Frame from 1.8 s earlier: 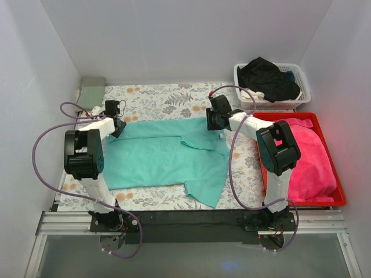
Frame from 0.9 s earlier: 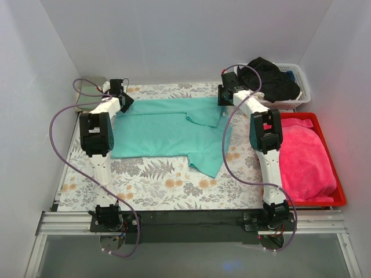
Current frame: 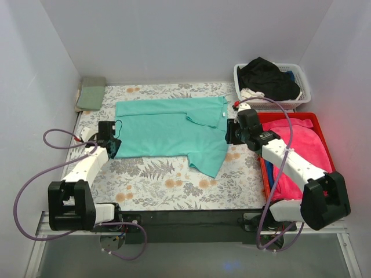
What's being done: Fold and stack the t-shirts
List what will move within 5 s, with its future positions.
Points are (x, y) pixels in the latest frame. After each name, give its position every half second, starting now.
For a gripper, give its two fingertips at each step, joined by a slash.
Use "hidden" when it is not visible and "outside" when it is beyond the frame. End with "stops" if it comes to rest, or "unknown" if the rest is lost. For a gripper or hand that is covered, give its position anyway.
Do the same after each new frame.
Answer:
teal t-shirt: (172, 131) (172, 131) (172, 131) (172, 131) (173, 132) (178, 139) (179, 140) (178, 134) (179, 130) (180, 128) (181, 127)
robot's left gripper: (112, 151)/(115, 145) (112, 162)/(115, 154) (108, 158)/(108, 157) (108, 157)/(109, 155) (110, 157)/(110, 156) (111, 158)/(112, 157) (108, 154)/(109, 153) (109, 143)/(109, 142) (113, 132)/(114, 131) (118, 132)/(118, 131) (119, 119)/(122, 114)
robot's right gripper: (226, 137)/(232, 136) (221, 153)/(228, 152) (218, 161)/(225, 160) (211, 173)/(219, 171) (208, 169)/(208, 169) (226, 180)/(226, 180) (229, 172)/(229, 172) (230, 151)/(230, 151) (233, 135)/(233, 135) (229, 130)/(229, 130) (225, 111)/(232, 112)

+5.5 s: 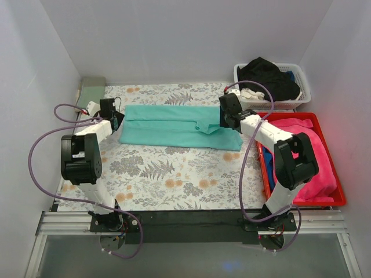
teal t-shirt: (181, 127) (181, 127) (181, 127) (181, 127) (180, 126) (179, 128) (182, 149) (183, 163) (184, 162) (184, 159) (179, 151)
robot's left gripper: (118, 123)/(120, 117) (118, 126)/(121, 120) (118, 127)/(121, 121) (117, 129)/(120, 124) (113, 129)/(116, 123) (114, 130)/(117, 124) (122, 120)/(126, 115) (177, 109)/(182, 107) (205, 132)/(210, 131) (207, 123)/(213, 123) (177, 105)/(182, 101)
robot's right gripper: (224, 122)/(230, 122) (212, 139)/(216, 138) (202, 117)/(207, 116) (194, 120)/(198, 119) (148, 133)/(152, 130) (149, 143)/(152, 140) (165, 185)/(168, 182) (190, 158)/(198, 156) (221, 150)/(229, 151) (226, 152)/(234, 153) (224, 157)/(232, 157)

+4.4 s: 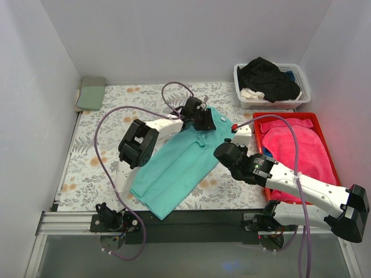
teal t-shirt: (185, 160) (180, 153) (174, 146) (169, 139) (169, 140) (169, 141) (169, 141) (169, 141) (169, 142) (171, 143) (172, 139)
robot's left gripper: (210, 129)/(215, 129) (190, 109)/(196, 106) (165, 101)/(170, 97) (154, 100)/(161, 96) (143, 158)/(149, 152) (139, 171)/(145, 165) (140, 181)/(146, 175) (144, 192)/(149, 186) (147, 191)/(148, 190) (148, 190)/(148, 189) (151, 176)/(152, 175)
robot's right gripper: (226, 152)/(234, 153) (224, 156)/(231, 156) (223, 159)/(230, 159) (209, 160)/(216, 158) (197, 171)/(206, 168) (193, 179)/(202, 176) (192, 185)/(200, 181) (190, 184)/(198, 180) (190, 183)/(192, 182) (194, 189)/(194, 189) (195, 179)/(195, 179)

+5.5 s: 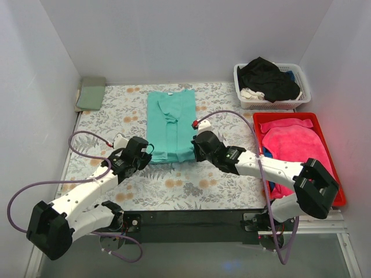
teal t-shirt: (171, 127) (172, 124) (172, 121) (172, 118) stops
robot's left gripper: (149, 157)/(150, 156) (153, 139)/(154, 138) (149, 130)/(149, 129) (151, 121)/(155, 117) (149, 119)/(154, 114) (152, 133)/(158, 129) (154, 134)/(159, 130) (153, 133)/(158, 130) (147, 138)/(154, 132) (143, 146)/(151, 139) (146, 143)/(153, 137)
robot's right gripper: (195, 150)/(195, 150) (195, 135)/(195, 135) (191, 125)/(191, 125) (190, 117)/(196, 116) (190, 121)/(197, 119) (185, 136)/(191, 133) (184, 125)/(189, 123) (188, 100)/(193, 98) (200, 129)/(207, 127) (194, 140)/(201, 137) (194, 142)/(201, 140)

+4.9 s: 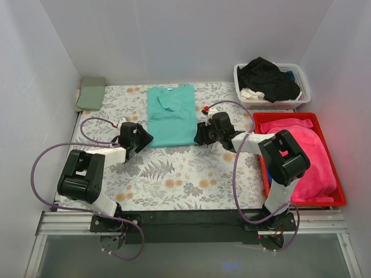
teal t-shirt: (172, 116) (172, 118) (174, 125) (177, 134) (177, 138) (175, 133) (175, 129) (175, 126) (175, 125) (174, 126) (173, 129)
robot's left gripper: (145, 144)/(153, 137) (149, 143)/(152, 141) (151, 154)/(152, 154) (149, 156)/(150, 155) (146, 153)/(147, 152) (147, 132)/(147, 131) (152, 118)/(153, 117) (149, 112)/(155, 107) (150, 108)/(158, 103) (153, 137)/(159, 132) (147, 141)/(154, 137)
robot's right gripper: (194, 139)/(201, 137) (195, 143)/(197, 142) (201, 153)/(201, 153) (203, 157)/(203, 157) (204, 160)/(204, 160) (199, 132)/(199, 132) (198, 116)/(198, 116) (195, 110)/(199, 109) (194, 106)/(199, 105) (192, 133)/(195, 132) (195, 138)/(197, 137)

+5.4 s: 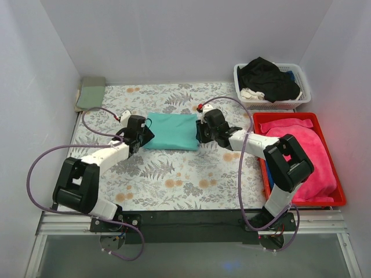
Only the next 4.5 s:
teal t-shirt: (172, 131) (172, 131) (172, 131) (172, 131) (174, 131) (165, 129) (148, 128) (124, 129) (106, 126) (97, 123)
robot's left gripper: (145, 139)/(151, 134) (155, 130)/(163, 125) (144, 132)/(153, 126) (148, 130)/(156, 125) (152, 132)/(155, 130) (148, 130)/(149, 129) (125, 126)/(126, 126) (101, 131)/(102, 131) (85, 127)/(87, 127) (70, 124)/(71, 124)
robot's right gripper: (196, 137)/(199, 136) (195, 129)/(198, 128) (197, 131)/(200, 130) (199, 133)/(202, 132) (200, 133)/(203, 132) (201, 135)/(203, 134) (200, 137)/(202, 137) (199, 139)/(201, 138) (198, 140)/(200, 140) (193, 136)/(195, 136)

